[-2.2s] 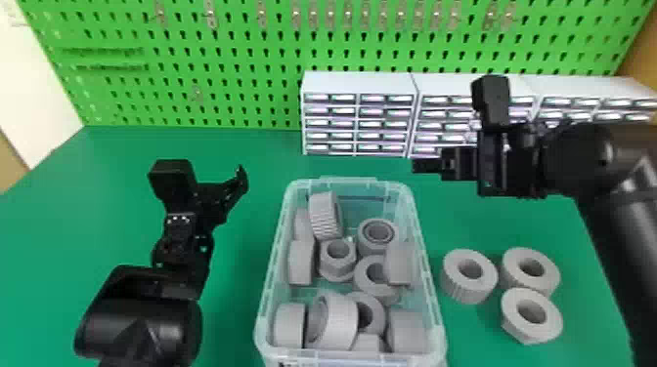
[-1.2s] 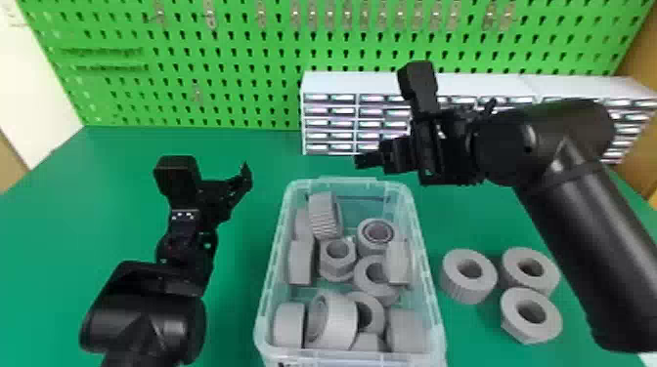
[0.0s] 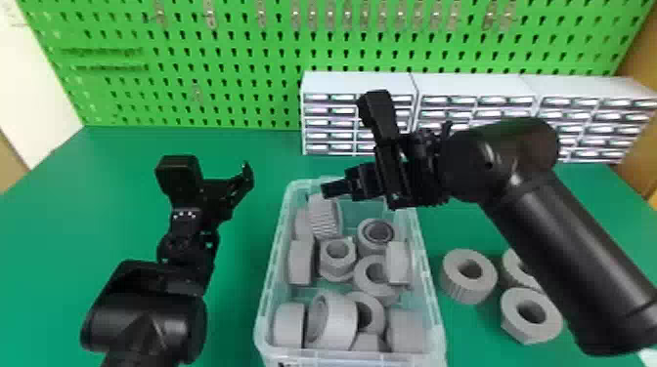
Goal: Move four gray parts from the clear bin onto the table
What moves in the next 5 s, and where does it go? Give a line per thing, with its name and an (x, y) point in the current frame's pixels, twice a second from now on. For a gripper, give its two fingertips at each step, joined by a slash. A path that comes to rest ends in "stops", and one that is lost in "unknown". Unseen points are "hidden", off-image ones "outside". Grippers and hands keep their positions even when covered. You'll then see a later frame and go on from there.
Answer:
gray ribbed ring: (324, 215) (324, 215) (324, 215) (324, 215) (324, 215) (324, 215) (324, 215) (326, 217) (331, 221) (339, 224) (352, 220)
gray round ring: (362, 314) (362, 314) (362, 314) (362, 314) (362, 314) (362, 314) (362, 314) (362, 314) (363, 314) (358, 312) (335, 304)
gray round nut: (378, 279) (378, 279) (378, 279) (378, 279) (378, 279) (378, 279) (378, 279) (378, 279) (380, 279) (381, 283) (384, 293)
robot's right gripper: (323, 188)/(351, 180) (321, 210)/(349, 201) (321, 234)/(347, 222) (317, 246)/(343, 232) (319, 252)/(344, 238) (322, 260)/(346, 244) (320, 262)/(344, 242) (312, 271)/(334, 249) (317, 275)/(338, 255) (326, 275)/(331, 271) (335, 261)/(340, 258)

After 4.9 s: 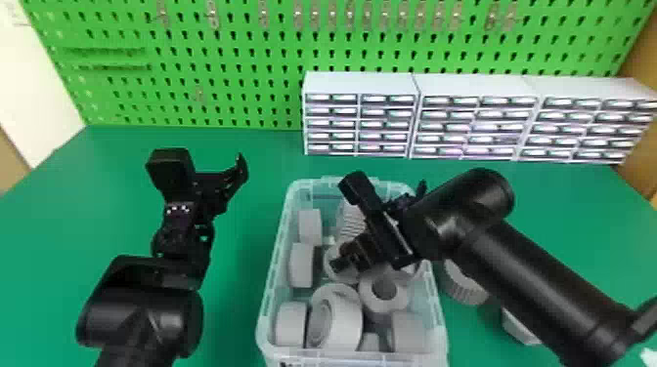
gray flanged hex nut: (344, 262) (344, 257) (336, 253) (333, 240) (332, 226) (336, 217) (347, 205) (369, 188) (406, 185) (443, 182) (475, 189)
gray ribbed ring: (352, 220) (352, 218) (348, 216) (351, 216) (356, 217) (365, 217) stops
gray hex nut: (301, 264) (301, 264) (298, 264) (297, 254) (296, 242) (301, 238) stops
gray ribbed ring: (291, 325) (289, 325) (288, 325) (287, 323) (289, 318) (294, 302) (296, 291) stops
gray round ring: (336, 305) (334, 300) (332, 300) (333, 285) (334, 269) stops
gray hex nut: (403, 260) (402, 258) (391, 262) (381, 257) (374, 253) stops
robot's right gripper: (334, 264)/(340, 260) (332, 258)/(338, 254) (320, 255)/(326, 252) (311, 243)/(317, 239) (315, 226)/(320, 223) (320, 215)/(326, 212) (332, 203)/(338, 200) (352, 185)/(358, 182) (392, 172)/(399, 171) (428, 179)/(435, 178) (458, 183)/(465, 183)

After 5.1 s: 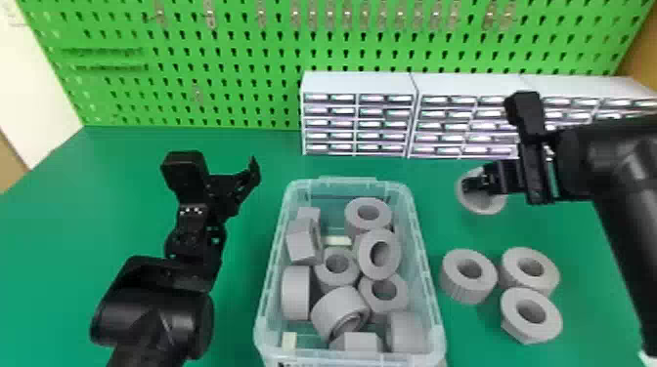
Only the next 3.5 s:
gray flanged hex nut: (481, 191) (508, 205) (500, 221) (491, 237) (483, 245) stops
robot's left gripper: (199, 159)/(254, 158) (201, 159)/(256, 158) (208, 158)/(262, 157) (214, 161)/(268, 160) (213, 164)/(267, 163) (212, 166)/(266, 166) (204, 170)/(258, 168) (190, 177)/(244, 172)
robot's right gripper: (465, 186)/(473, 185) (492, 198)/(500, 198) (484, 217)/(491, 217) (477, 234)/(484, 233) (467, 235)/(489, 232) (464, 174)/(491, 164) (509, 140)/(547, 134) (554, 166)/(596, 166)

